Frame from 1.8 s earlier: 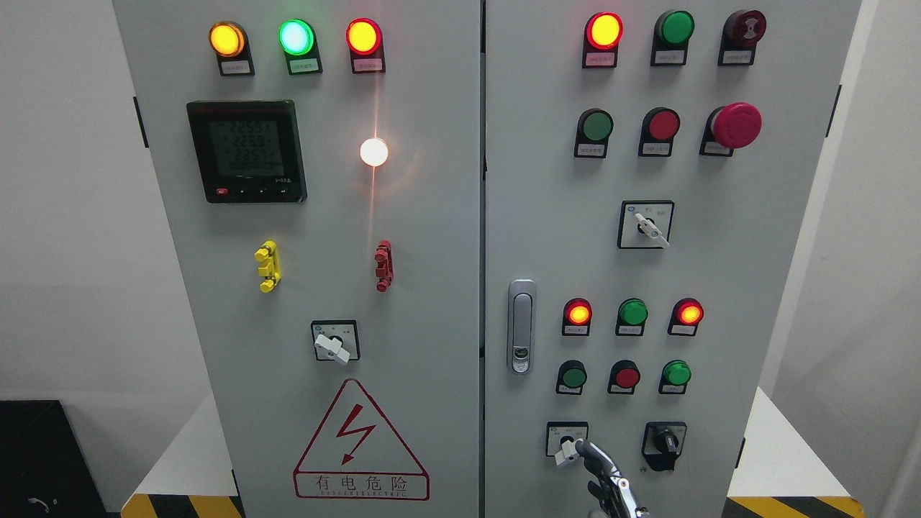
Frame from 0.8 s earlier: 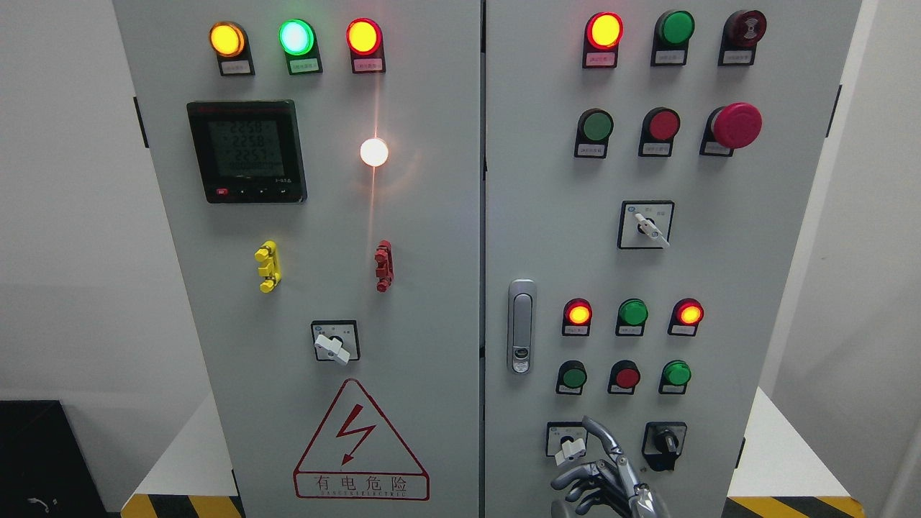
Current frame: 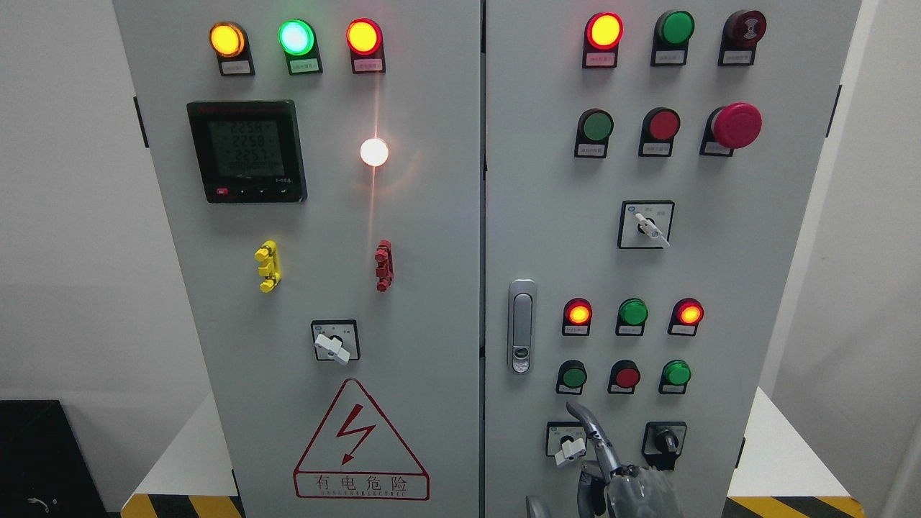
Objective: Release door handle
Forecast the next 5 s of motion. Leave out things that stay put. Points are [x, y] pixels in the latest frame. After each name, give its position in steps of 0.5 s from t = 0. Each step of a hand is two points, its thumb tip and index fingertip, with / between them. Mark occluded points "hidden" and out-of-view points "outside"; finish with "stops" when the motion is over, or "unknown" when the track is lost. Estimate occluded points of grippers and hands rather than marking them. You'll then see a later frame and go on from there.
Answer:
grey robot hand: [531, 498]/[568, 404] [521, 485]/[553, 392] [513, 466]/[543, 378] [507, 449]/[535, 366] [499, 440]/[524, 357] [493, 434]/[520, 353] stops

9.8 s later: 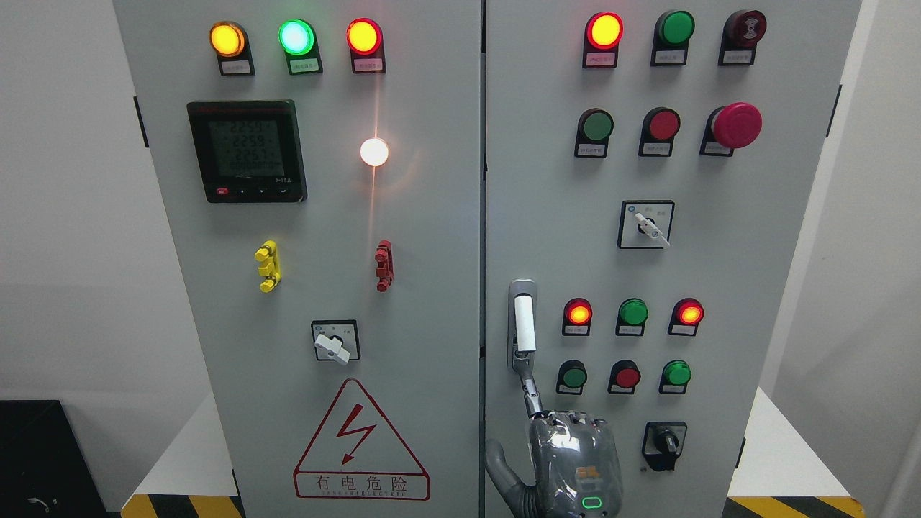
grey robot hand: [491, 442]/[518, 358] [491, 435]/[520, 357] [496, 433]/[520, 386] [498, 434]/[522, 413] [494, 445]/[530, 430] [489, 456]/[538, 447] [485, 453]/[542, 450] [480, 426]/[541, 423] [480, 399]/[542, 398] [482, 373]/[543, 374] [485, 363]/[544, 366]

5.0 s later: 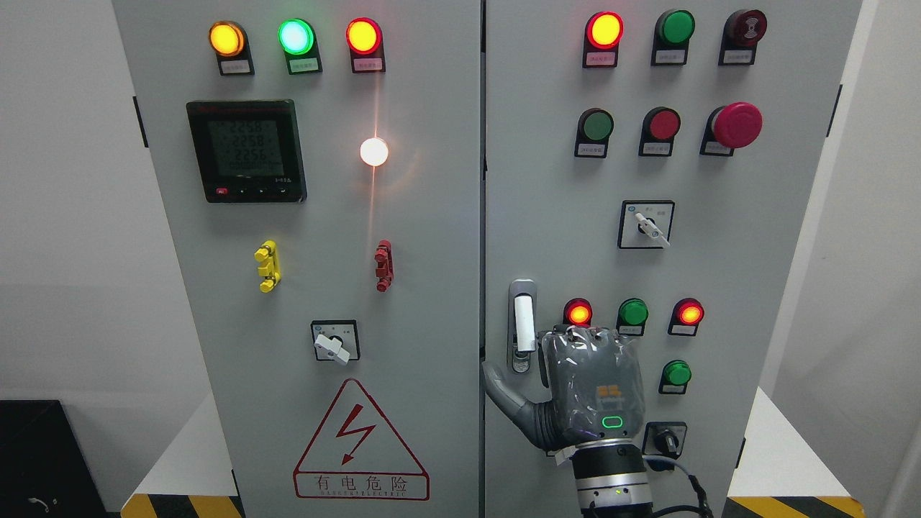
grey robot hand: [485, 363]/[544, 366] [494, 357]/[548, 361] [501, 351]/[551, 358] [504, 347]/[553, 355] [506, 346]/[554, 354] [507, 345]/[554, 354] stops

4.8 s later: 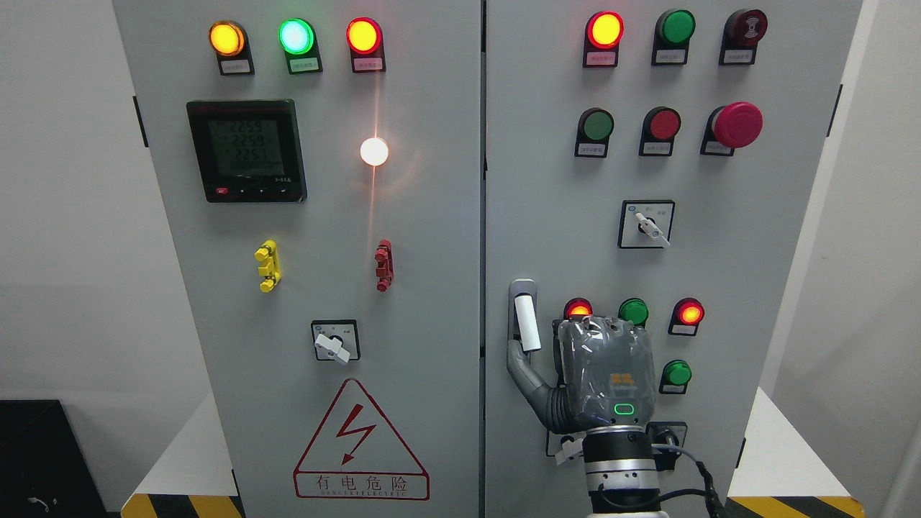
grey robot hand: [512, 341]/[557, 354] [514, 341]/[559, 354] [517, 339]/[562, 353] [521, 338]/[565, 352] [526, 337]/[569, 351] [530, 336]/[573, 351] [533, 335]/[576, 350] [535, 334]/[578, 350] [537, 332]/[580, 348] stops

